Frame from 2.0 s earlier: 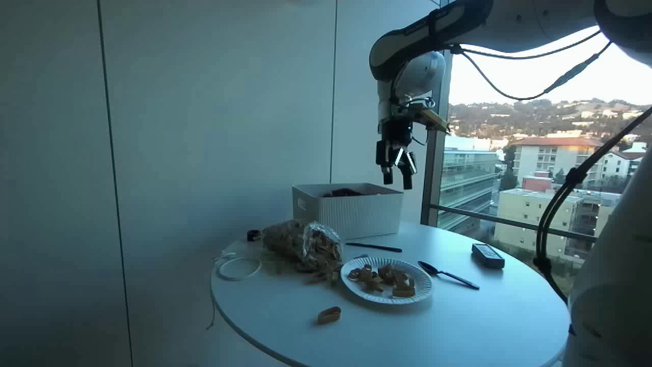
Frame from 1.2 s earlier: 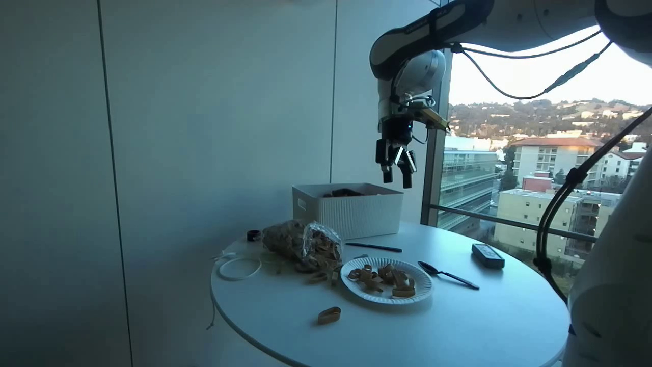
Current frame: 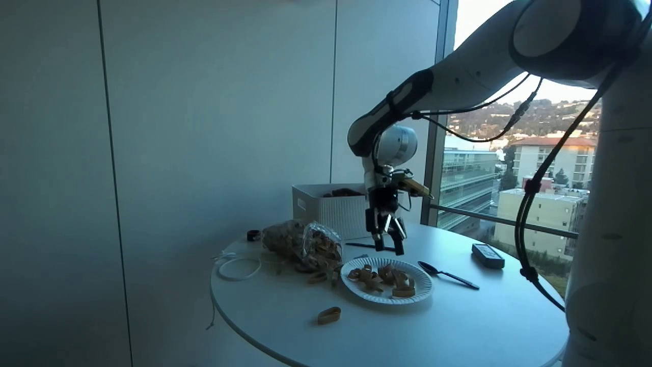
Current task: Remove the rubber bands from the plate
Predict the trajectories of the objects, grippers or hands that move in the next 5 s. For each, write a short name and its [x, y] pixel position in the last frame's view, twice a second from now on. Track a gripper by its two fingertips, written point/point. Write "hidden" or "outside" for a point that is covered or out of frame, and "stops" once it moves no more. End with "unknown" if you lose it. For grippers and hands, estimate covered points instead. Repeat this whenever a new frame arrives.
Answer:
white paper plate: [386, 280] [384, 279] [373, 270] [372, 264] [382, 267] stops
small bunch of tan rubber bands: [388, 275] [386, 276] [375, 273] [374, 269] [381, 269] [374, 263] [367, 257] [356, 252] [336, 251] [329, 252] [329, 254]
large bunch of tan rubber bands: [371, 280] [368, 279] [357, 272] [358, 265] [366, 267] stops
pair of tan rubber bands: [400, 279] [400, 280] [387, 272] [385, 267] [389, 270] [387, 269] stops
curled tan rubber band: [361, 272] [359, 271] [348, 264] [350, 259] [358, 261] stops
wide tan rubber band: [403, 293] [401, 291] [390, 280] [389, 273] [397, 276] stops
tan rubber band: [405, 285] [403, 284] [391, 274] [391, 268] [399, 270] stops
gripper: [401, 255]/[383, 252] [402, 277]/[387, 275] [385, 276]/[372, 283] [378, 274]/[372, 279] [390, 277]/[390, 277] [391, 257]/[391, 257] [373, 255]/[373, 255] [353, 246]/[353, 246] [336, 242]/[336, 242] [325, 249]/[324, 252] [338, 232]/[334, 242]

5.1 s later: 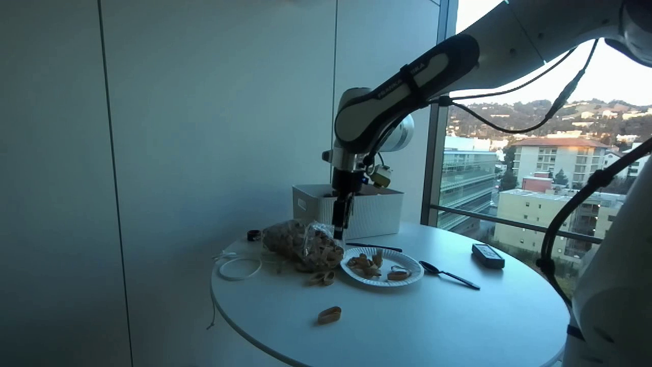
large bunch of tan rubber bands: [367, 265] [367, 265] [367, 265] [367, 265] [368, 266] [370, 267] [371, 268] [372, 269] [371, 267] [365, 253] [350, 242]
gripper: [343, 228]/[338, 239] [380, 229]/[371, 237] [366, 245]/[354, 254] [370, 245]/[354, 255] [382, 252]/[365, 262] [389, 256]/[374, 265] [388, 259]/[373, 268] [383, 263]/[373, 270] [378, 266]/[376, 267] [373, 251]/[372, 252] [361, 240]/[360, 240]

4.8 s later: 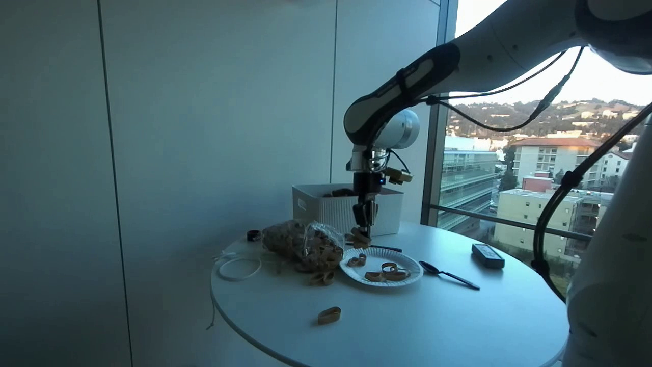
large bunch of tan rubber bands: [359, 240] [338, 246] [332, 249] [327, 252] [325, 255] [331, 269] [332, 275] stops
gripper: [367, 240]/[366, 241] [348, 248]/[347, 249] [321, 250]/[320, 252] [328, 246]/[321, 256] [334, 240]/[326, 251] [350, 235]/[340, 246] [351, 246]/[348, 251] [369, 242]/[361, 250] [389, 253]/[377, 260] [382, 267]/[365, 276] [385, 265]/[365, 275]

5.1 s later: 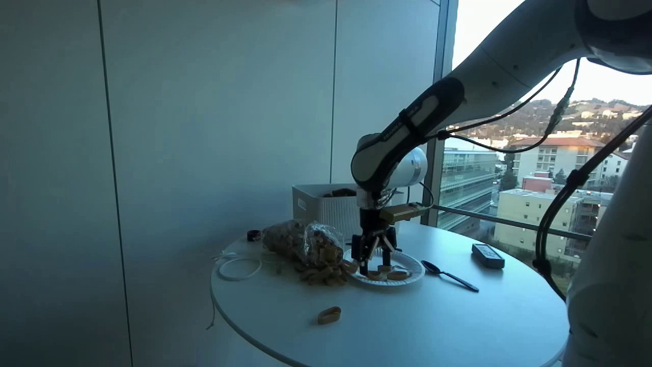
pair of tan rubber bands: [381, 273] [381, 274] [382, 274] [382, 274] [381, 274] [380, 272] [372, 266] [355, 261] [338, 255] [330, 257] [329, 262]
gripper: [386, 265]/[365, 274] [389, 267]/[375, 273] [399, 265]/[378, 273] [402, 266]/[379, 275] [396, 272]/[380, 278] [386, 272]/[383, 273] [381, 258]/[380, 258] [371, 249]/[370, 249] [343, 245]/[342, 245] [339, 245]/[334, 249] [348, 234]/[336, 242]

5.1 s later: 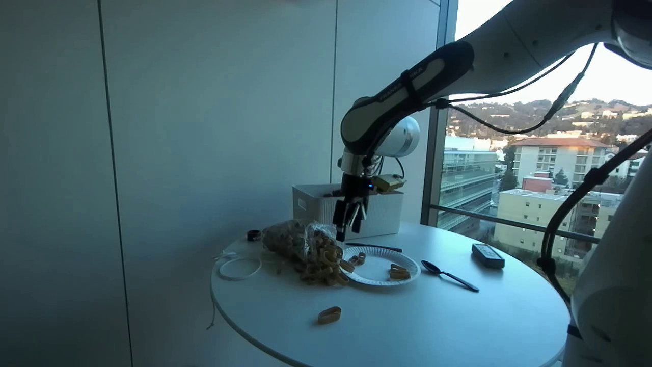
curled tan rubber band: [358, 259] [358, 259] [358, 259] [358, 259] [358, 259] [356, 260] [353, 259] [352, 248] [351, 246] [346, 259] [341, 271]
gripper: [355, 232]/[341, 240] [367, 239]/[353, 248] [366, 246]/[353, 255] [363, 250]/[349, 259] [362, 255]/[348, 263] [360, 260]/[350, 266] [354, 262]/[352, 263] [352, 250]/[349, 251] [355, 241]/[353, 242] [356, 245]/[355, 247] [366, 244]/[358, 249]

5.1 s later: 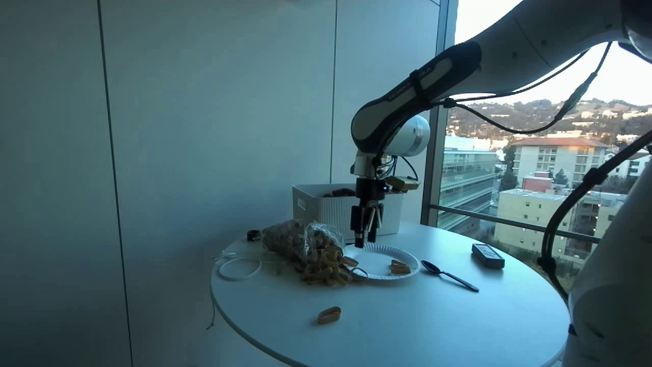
wide tan rubber band: [400, 269] [400, 269] [400, 269] [401, 269] [402, 269] [423, 277] stops
gripper: [372, 242]/[361, 247] [384, 246]/[363, 250] [390, 244]/[367, 247] [397, 253]/[377, 259] [419, 258]/[414, 268] [413, 253]/[417, 269] [400, 240]/[404, 258] [398, 262]/[403, 277] [397, 267]/[399, 271] [397, 265]/[398, 269] [395, 253]/[396, 256]

